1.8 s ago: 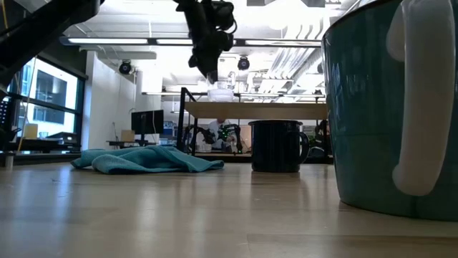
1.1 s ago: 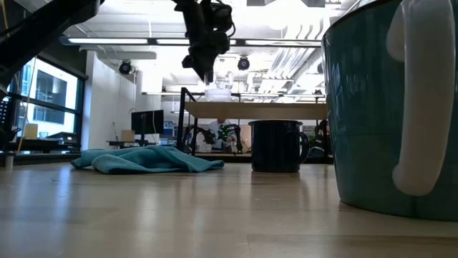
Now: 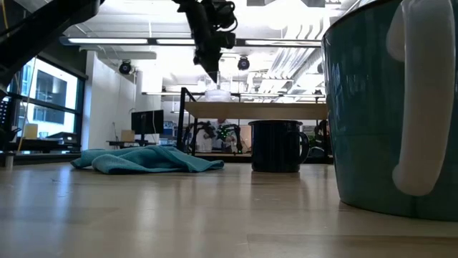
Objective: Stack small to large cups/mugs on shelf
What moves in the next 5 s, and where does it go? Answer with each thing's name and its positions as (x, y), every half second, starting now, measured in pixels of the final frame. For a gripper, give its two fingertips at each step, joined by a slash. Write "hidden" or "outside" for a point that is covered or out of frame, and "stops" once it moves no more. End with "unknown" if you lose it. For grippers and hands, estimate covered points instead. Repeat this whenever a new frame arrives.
robot's left gripper: (216, 82)/(217, 82) (220, 89)/(220, 89) (220, 89)/(220, 89) (219, 89)/(219, 89) (219, 88)/(219, 88) (219, 85)/(220, 85) (220, 85)/(220, 85) (218, 85)/(218, 85) (217, 85)/(219, 85) (218, 82)/(219, 81) (215, 68)/(217, 66)

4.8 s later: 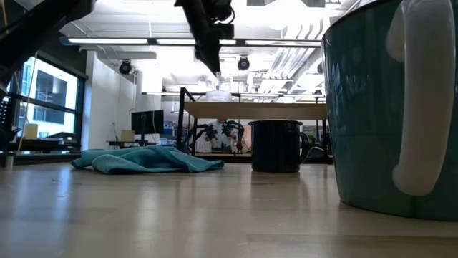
robot's left gripper: (217, 76)/(218, 75) (212, 43)/(215, 40) outside outside outside outside outside outside (191, 22)/(194, 15) (180, 36)/(184, 26) (181, 51)/(185, 41)
robot's right gripper: (355, 88)/(350, 99) (355, 88)/(350, 99) (358, 86)/(352, 98) (361, 82)/(355, 96) (361, 82)/(355, 96) (360, 83)/(355, 97) (360, 86)/(355, 100) (362, 104)/(357, 116) (357, 102)/(353, 113) (356, 101)/(352, 112) (340, 90)/(336, 99)

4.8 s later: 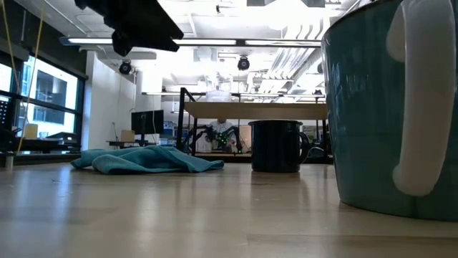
robot's left gripper: (180, 49)/(184, 39) (183, 48)/(187, 38) (210, 13)/outside (175, 32)/(174, 23) (135, 54)/(134, 43) (124, 57)/(123, 45) stops
robot's right gripper: (347, 101)/(344, 111) (334, 95)/(331, 103) (329, 80)/(326, 90) (329, 81)/(326, 91) (325, 87)/(324, 95) (307, 109)/(308, 116) (279, 108)/(282, 112) (281, 112)/(281, 114) (282, 117)/(280, 117) (285, 124)/(282, 124) (285, 124)/(281, 124)

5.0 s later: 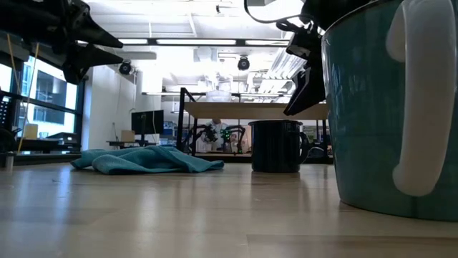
robot's right gripper: (285, 124)/(281, 124) (281, 132)/(277, 132) (284, 135)/(281, 135) (283, 135)/(283, 135) (280, 124)/(280, 124) (279, 117)/(279, 117) (275, 130)/(275, 130) (276, 129)/(274, 130) (283, 133)/(280, 134) stops

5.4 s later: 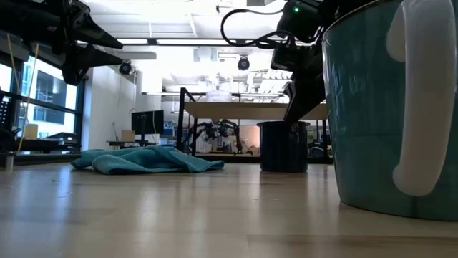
dark blue enamel mug: (283, 146) (277, 132) (281, 133) (281, 127) (277, 97) (273, 68) (269, 58) (266, 66) (264, 78) (263, 82) (261, 82)
robot's right gripper: (281, 136)/(281, 136) (275, 113)/(275, 113) (277, 113)/(277, 113) (278, 112)/(278, 112) (270, 77)/(270, 77) (275, 45)/(275, 45) (272, 39)/(272, 39) (265, 56)/(265, 56) (262, 68)/(262, 68) stops

